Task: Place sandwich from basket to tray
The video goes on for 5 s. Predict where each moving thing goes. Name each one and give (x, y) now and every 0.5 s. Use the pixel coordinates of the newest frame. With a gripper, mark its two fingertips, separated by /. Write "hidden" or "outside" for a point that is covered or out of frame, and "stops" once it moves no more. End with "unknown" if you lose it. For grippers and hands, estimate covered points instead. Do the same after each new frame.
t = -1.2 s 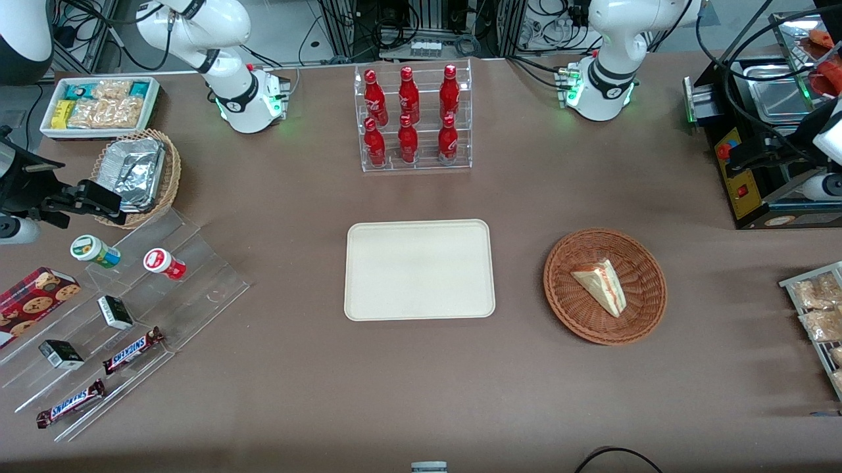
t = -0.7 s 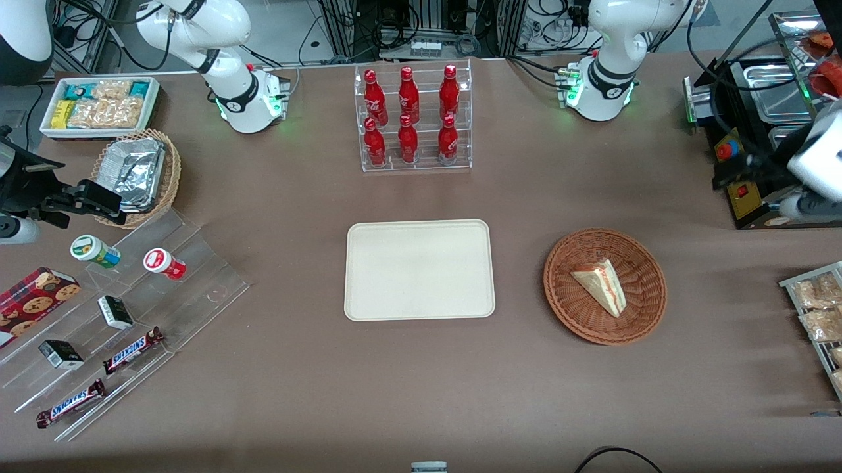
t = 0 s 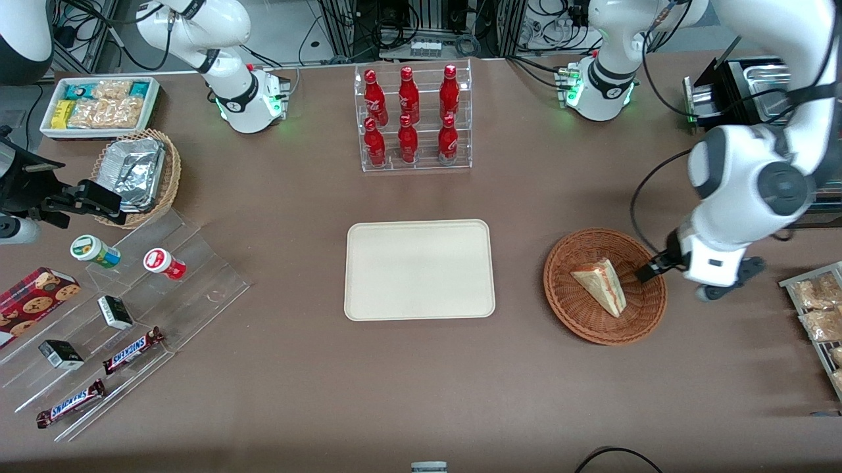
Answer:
triangular sandwich: (601, 285) (601, 285) (603, 285) (609, 282) (551, 275) (450, 268) (432, 275) (418, 281) (417, 275) stops
gripper: (641, 277)/(673, 257) (596, 284)/(624, 262) (590, 280)/(612, 262) (606, 272)/(614, 265) (550, 245)/(556, 242) (443, 239)/(448, 238) (413, 258)/(419, 258) (409, 259)/(433, 256) (480, 229)/(526, 213) (599, 211)/(652, 196) (678, 173)/(735, 170)

